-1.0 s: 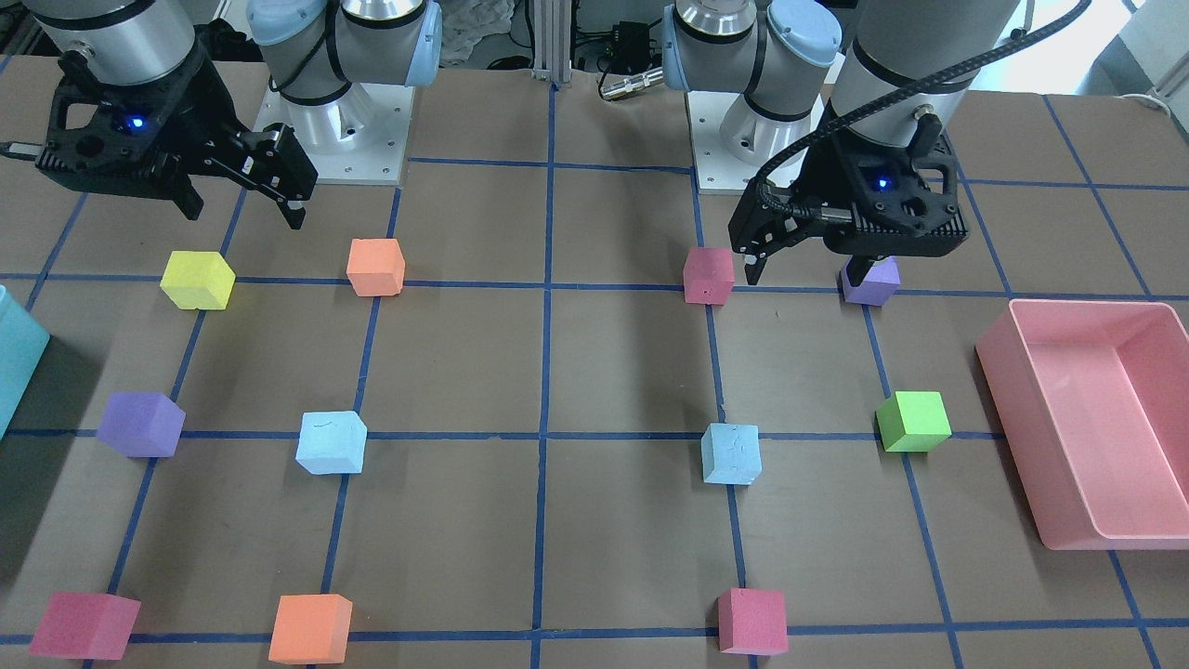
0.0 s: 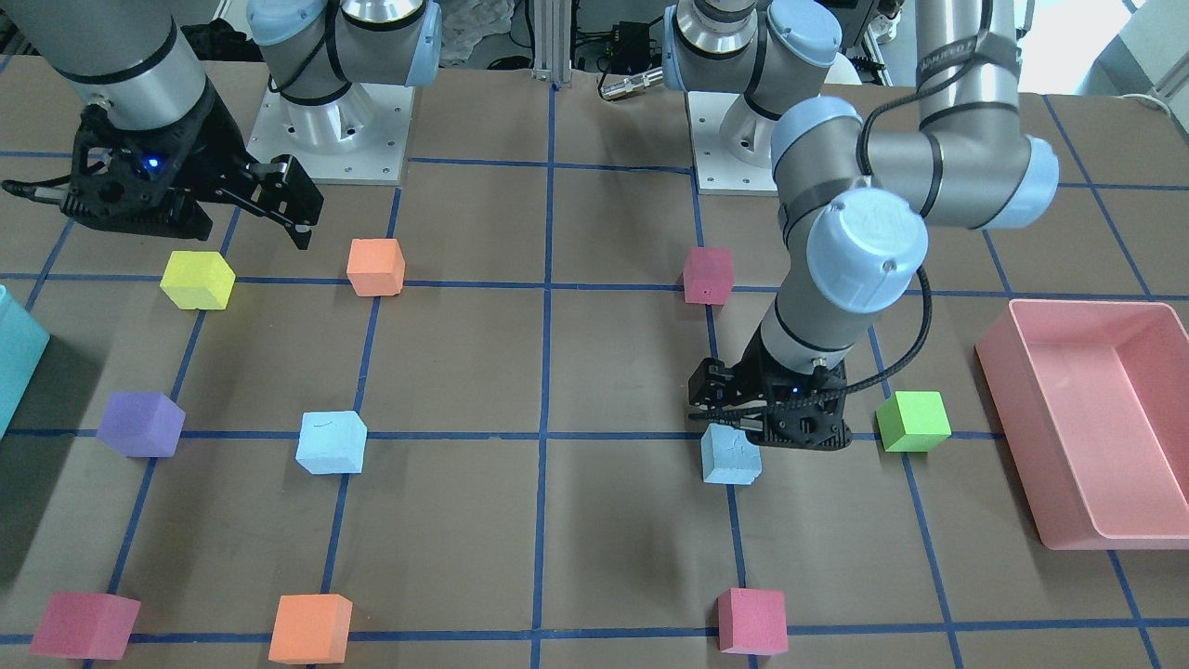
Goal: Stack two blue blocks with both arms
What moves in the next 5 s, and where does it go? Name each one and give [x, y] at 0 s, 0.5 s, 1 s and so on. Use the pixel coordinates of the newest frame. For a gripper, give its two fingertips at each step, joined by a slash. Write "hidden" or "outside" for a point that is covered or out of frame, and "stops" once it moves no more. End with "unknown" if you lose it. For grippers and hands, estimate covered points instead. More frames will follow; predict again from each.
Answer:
light blue block: [331, 442] [331, 442] [331, 442] [330, 444] [324, 457] [317, 471] [379, 506] [490, 522] [515, 518] [533, 515] [533, 515]
light blue block: [730, 453] [730, 453] [730, 453] [730, 454] [731, 456] [732, 458] [732, 461] [717, 430] [716, 448] [713, 468] [707, 492]
robot's left gripper: [784, 418]/[709, 414] [772, 458]/[703, 452] [769, 450]/[702, 448] [759, 457]/[706, 457] [752, 462]/[713, 462] [754, 466]/[715, 466] [755, 464]/[713, 463] [741, 431]/[698, 429] [742, 441]/[698, 439] [740, 467]/[695, 464] [738, 490]/[693, 488]
robot's right gripper: [304, 247]/[213, 239] [319, 381]/[235, 373] [344, 441]/[267, 441] [360, 447]/[288, 450] [357, 451]/[300, 454] [339, 474]/[294, 474] [401, 512]/[353, 510] [513, 528]/[467, 527] [550, 524]/[506, 523] [558, 522]/[503, 522] [554, 522]/[478, 521]

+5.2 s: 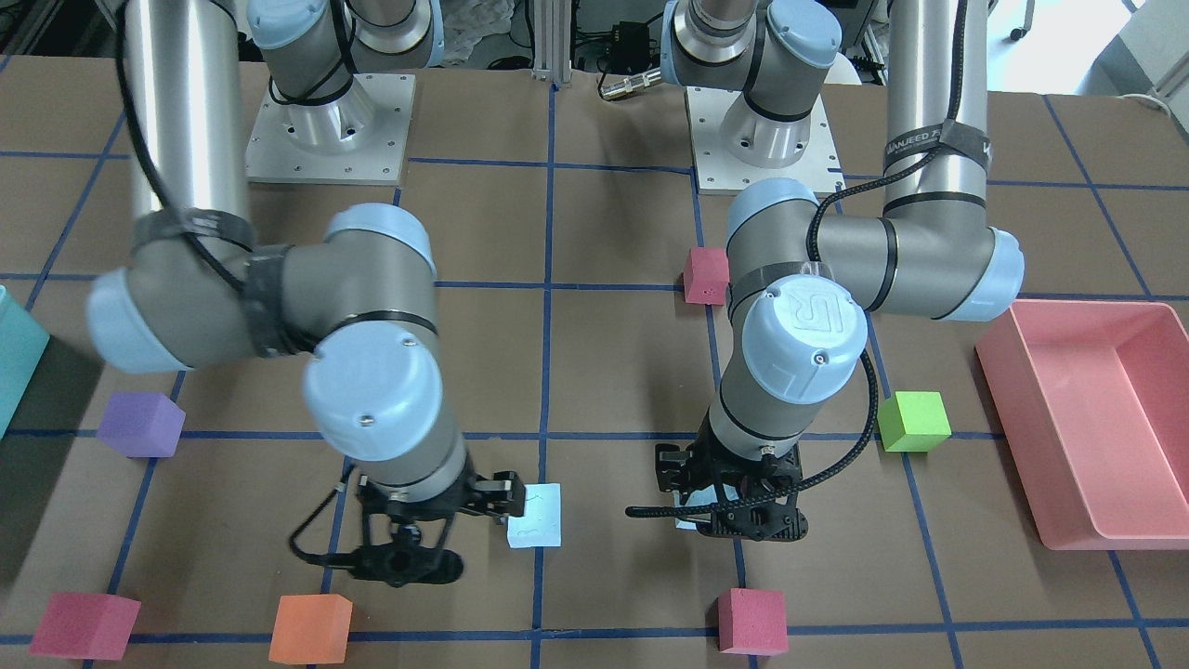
light blue block: [704, 502] [631, 505] [558, 508] [532, 507] stops
robot's left gripper: [731, 499]/[686, 497] [679, 519]/[633, 519] [603, 515]/[558, 518] [568, 499]/[524, 501] [562, 501]/[518, 503] [560, 506]/[516, 508] [555, 505]/[511, 508] [565, 506]/[498, 511] [578, 501]/[499, 507] [682, 434]/[597, 434] [823, 319]/[730, 314]
robot's right gripper: [502, 515]/[421, 512] [367, 440]/[273, 428] [339, 340]/[243, 330] [340, 300]/[247, 290] [336, 277]/[241, 273] [333, 260]/[237, 257] stops

